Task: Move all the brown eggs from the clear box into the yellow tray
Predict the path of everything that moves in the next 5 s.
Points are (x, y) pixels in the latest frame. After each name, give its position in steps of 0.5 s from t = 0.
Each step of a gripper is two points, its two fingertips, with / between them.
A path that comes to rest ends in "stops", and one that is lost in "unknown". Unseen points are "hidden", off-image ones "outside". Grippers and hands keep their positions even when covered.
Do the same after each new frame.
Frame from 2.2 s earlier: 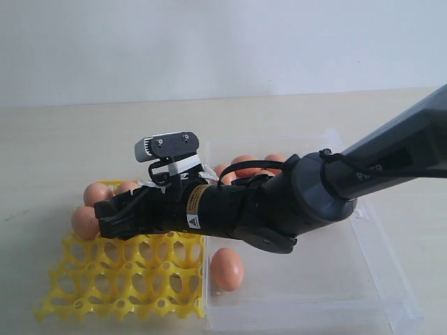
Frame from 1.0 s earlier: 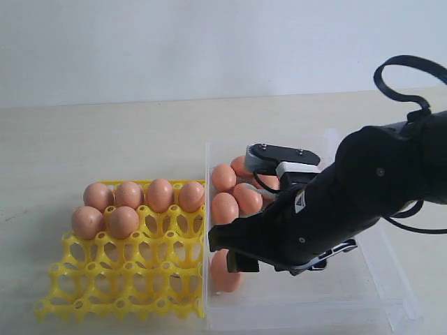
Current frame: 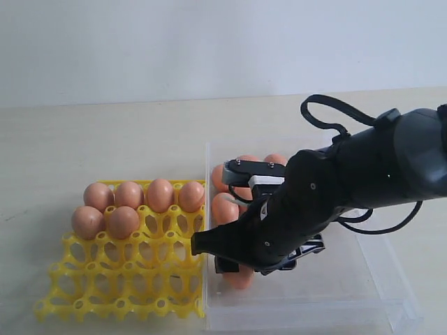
brown egg: (237, 271) (192, 214) (154, 183) (147, 196) hidden (156, 221) stops
brown egg: (247, 198) hidden hidden hidden hidden (247, 198) (248, 199) (249, 199) (248, 201) (231, 149) (199, 156)
brown egg: (225, 209) (225, 209) (225, 209) hidden hidden (225, 209) (225, 209) (224, 211) (224, 222) stops
robot's right gripper: (216, 266)/(254, 265) (182, 161)/(215, 157) (143, 196)/(172, 188) (135, 207)/(163, 201) (132, 195)/(167, 188) (264, 163)/(264, 163) (239, 184)/(268, 168) (231, 198)/(255, 183) (231, 215)/(254, 200) (218, 174)/(242, 161) (177, 157)/(206, 146)

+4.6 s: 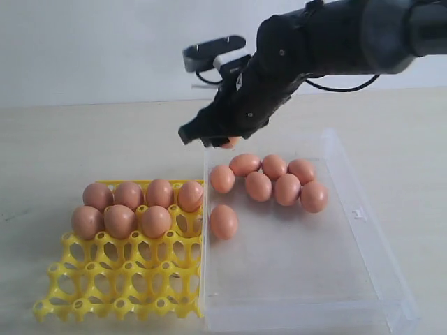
brown egg: (156, 221) (156, 221) (155, 221) (154, 221) (153, 221) (153, 221) (153, 221) (152, 221) (148, 221) stops
brown egg: (227, 135) (193, 161) (181, 181) (184, 199) (187, 216) (188, 220) (188, 220) (187, 220) (183, 221) stops
brown egg: (223, 222) (223, 222) (223, 222) (223, 222) (223, 222) (223, 222) (223, 222) (224, 222) (225, 217) (227, 214) (230, 204)
brown egg: (258, 186) hidden hidden hidden (247, 193) hidden hidden hidden hidden hidden hidden
brown egg: (314, 197) hidden hidden hidden (307, 195) (307, 195) (307, 195) (306, 195) (302, 195) stops
brown egg: (287, 189) hidden hidden hidden (281, 187) hidden hidden hidden (277, 186) stops
robot's right gripper: (204, 145)/(230, 134) (171, 166)/(200, 154) (160, 199)/(187, 185) (166, 208)/(192, 193) (175, 181)/(197, 171) (249, 165)/(255, 162) (220, 226)/(255, 218) (208, 214)/(243, 208) (206, 217)/(234, 213) (205, 225)/(236, 218) (210, 186)/(237, 174)

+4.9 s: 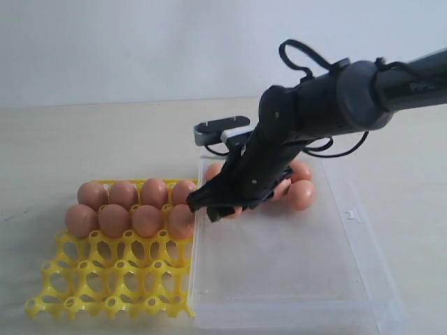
brown egg: (230, 204) hidden hidden hidden hidden hidden (97, 241) (101, 245) (105, 248) stops
robot's right gripper: (210, 214)/(237, 204) (165, 161)/(184, 129) (107, 232)/(121, 195) (81, 254)/(93, 218) (82, 258)/(95, 223) (83, 258)/(95, 222) (81, 256)/(94, 217) (82, 231)/(85, 222) (211, 129)/(216, 124) (228, 198)/(230, 161) (220, 203)/(222, 168)

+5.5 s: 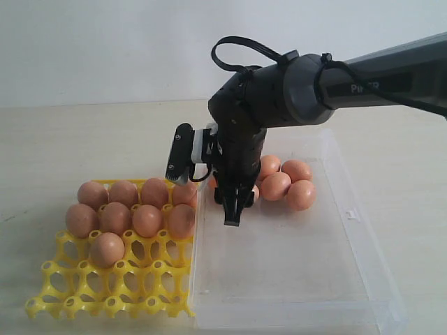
brown egg: (242, 193) hidden hidden hidden hidden hidden (45, 209) (54, 226) (50, 217) (59, 229) (71, 249)
robot's right gripper: (231, 206)/(235, 173) (231, 211)/(235, 184) (95, 157)/(117, 127) (29, 236)/(57, 202) (32, 218)/(59, 184) (52, 194)/(89, 173) (20, 235)/(56, 213) (32, 243)/(66, 222) (29, 228)/(64, 211) (33, 231)/(69, 218) (45, 210)/(80, 198)

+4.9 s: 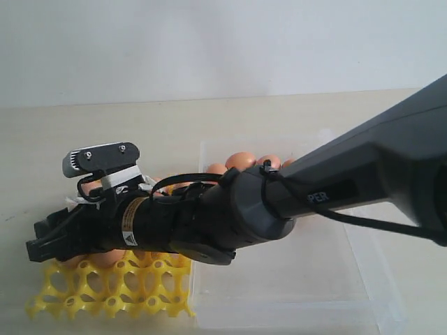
brown egg: hidden hidden (300, 195) (302, 195) (307, 194) hidden (135, 172) (131, 208) (135, 221) hidden (142, 246)
brown egg: hidden hidden (275, 186) (274, 186) (267, 186) (258, 184) hidden hidden hidden hidden (230, 220)
robot's right gripper: (36, 229)/(78, 213) (235, 110)/(235, 109) (277, 188)/(317, 187) (286, 186)/(324, 189) (289, 194)/(320, 192) (194, 151)/(225, 143) (111, 182)/(145, 171) (109, 224)/(142, 214) (115, 236)/(146, 223) (113, 238)/(149, 221) (173, 150)/(178, 147)

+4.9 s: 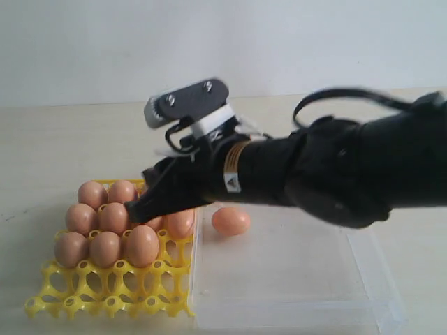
brown egg: (230, 220) (230, 219) (230, 219) hidden (228, 222) hidden (186, 173) hidden hidden hidden (175, 251)
robot's right gripper: (144, 179)/(161, 169) (267, 171)/(271, 158) (242, 213)/(247, 177) (217, 228)/(225, 185) (217, 237)/(223, 207) (168, 149)/(198, 130) (154, 192)/(185, 180) (151, 223)/(180, 211) (150, 224)/(179, 212) (148, 221)/(181, 207) (258, 118)/(258, 118)

